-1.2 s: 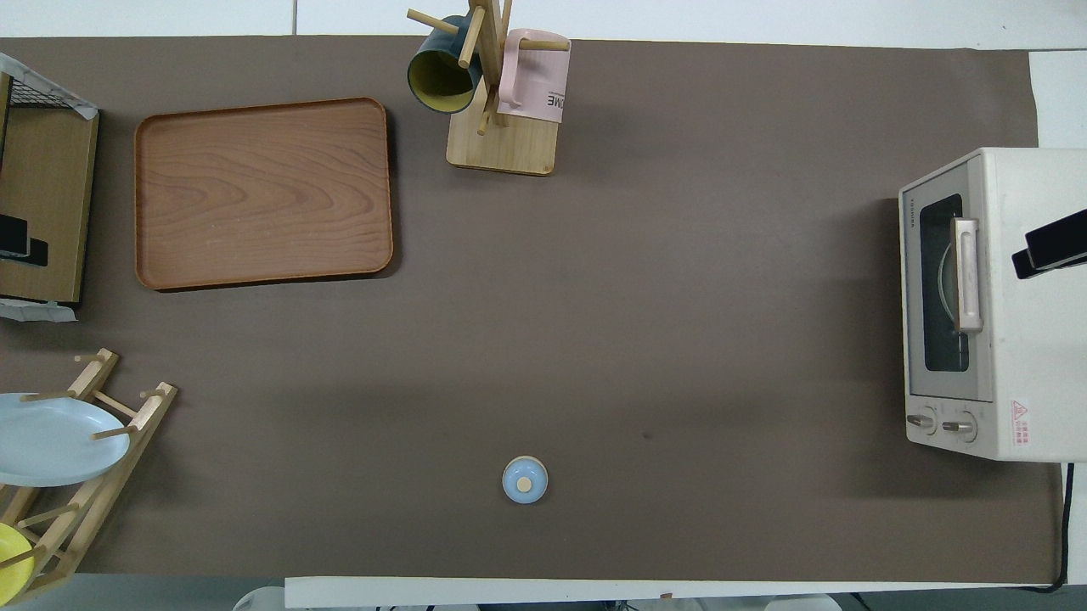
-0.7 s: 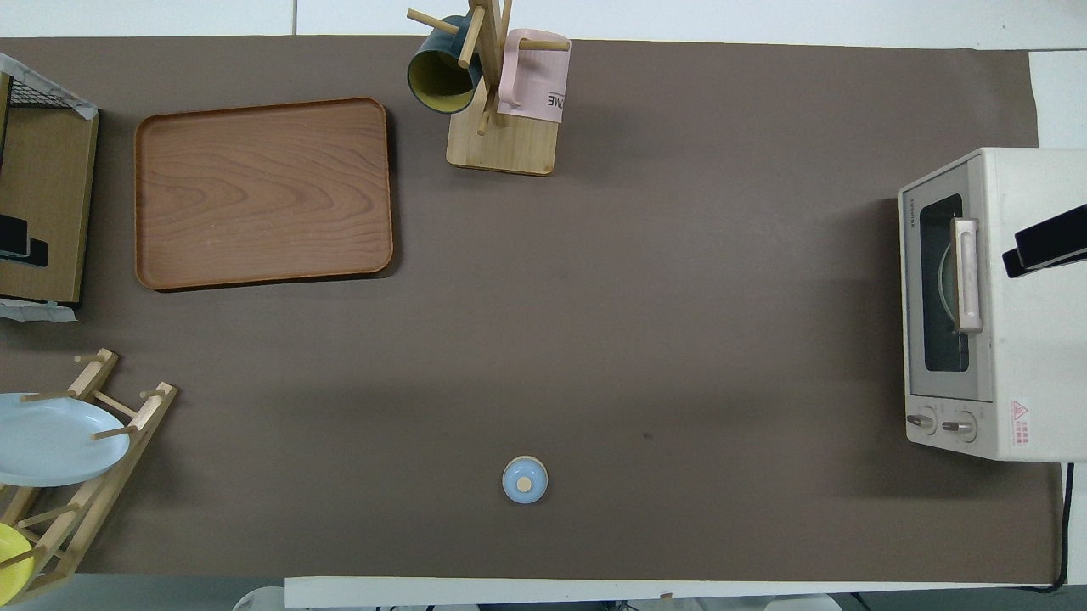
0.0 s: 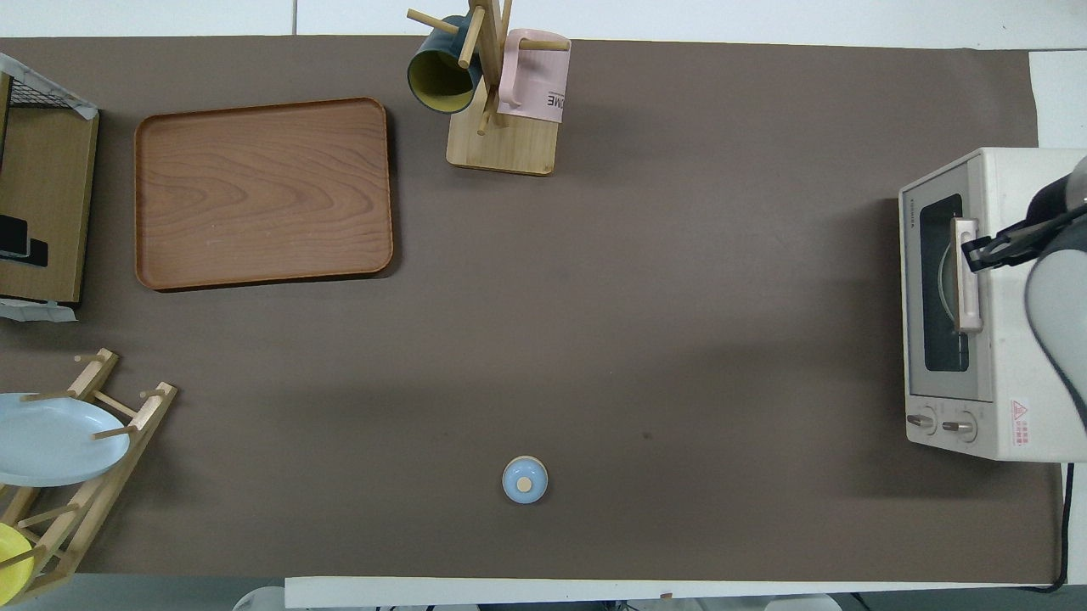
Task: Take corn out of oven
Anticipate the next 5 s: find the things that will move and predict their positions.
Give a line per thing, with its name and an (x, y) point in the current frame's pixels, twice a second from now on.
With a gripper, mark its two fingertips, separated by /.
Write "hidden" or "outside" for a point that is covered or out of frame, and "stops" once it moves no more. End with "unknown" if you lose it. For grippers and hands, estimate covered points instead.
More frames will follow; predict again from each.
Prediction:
oven door with glass window: (944, 280) (944, 280) (941, 280) (893, 285) (856, 290) stops
light green plate: (956, 282) hidden hidden hidden (956, 282) (956, 282) hidden hidden hidden (579, 305) (549, 305)
yellow corn cob: hidden hidden hidden hidden (968, 289) (968, 289) hidden hidden hidden (577, 305) (547, 305)
robot's right gripper: (995, 255)/(978, 260) (969, 274)/(968, 274) (965, 276)/(964, 277) (840, 266)/(840, 266) (789, 262)/(788, 262) (809, 245)/(772, 256) (894, 270)/(851, 275) (887, 280)/(865, 283) (833, 275)/(831, 276) (580, 307)/(578, 307) (465, 309)/(461, 309)

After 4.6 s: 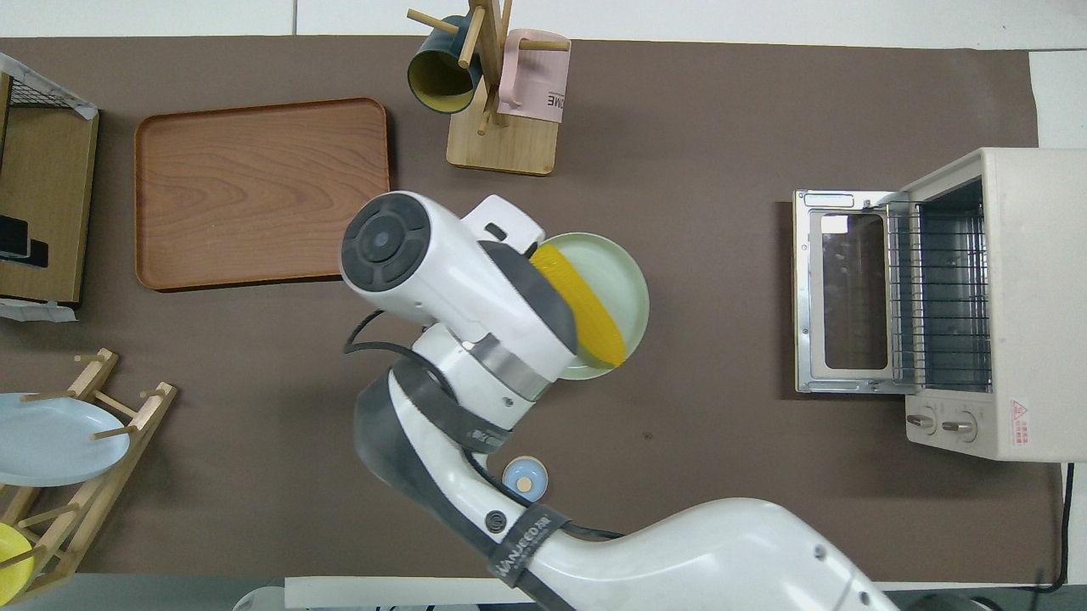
oven door with glass window: (853, 292) (853, 292) (853, 292) (853, 292) (853, 292) (859, 290) hidden (944, 280) stops
light green plate: (579, 305) (540, 305) (508, 305) stops
yellow corn cob: (577, 305) (539, 305) (506, 304) (506, 304) (506, 304) (506, 304) (470, 287) (283, 217) (274, 207) stops
robot's left gripper: (33, 255)/outside (33, 255)/outside (21, 271)/outside (334, 303)/(265, 328) (476, 288)/(420, 317) (525, 282)/(482, 309) (489, 271)/(458, 289) (296, 205)/(261, 211) (281, 190)/(219, 195) (104, 240)/(15, 247) (62, 279)/outside
robot's right gripper: (527, 315)/(525, 315) (461, 306)/(453, 307) (525, 267)/(465, 271) (735, 257)/(704, 263) (773, 285)/(770, 285) (799, 278)/(797, 279) (899, 258)/(895, 260) (979, 251)/(932, 269) outside/(1001, 257) outside/(1014, 275) outside/(1018, 272)

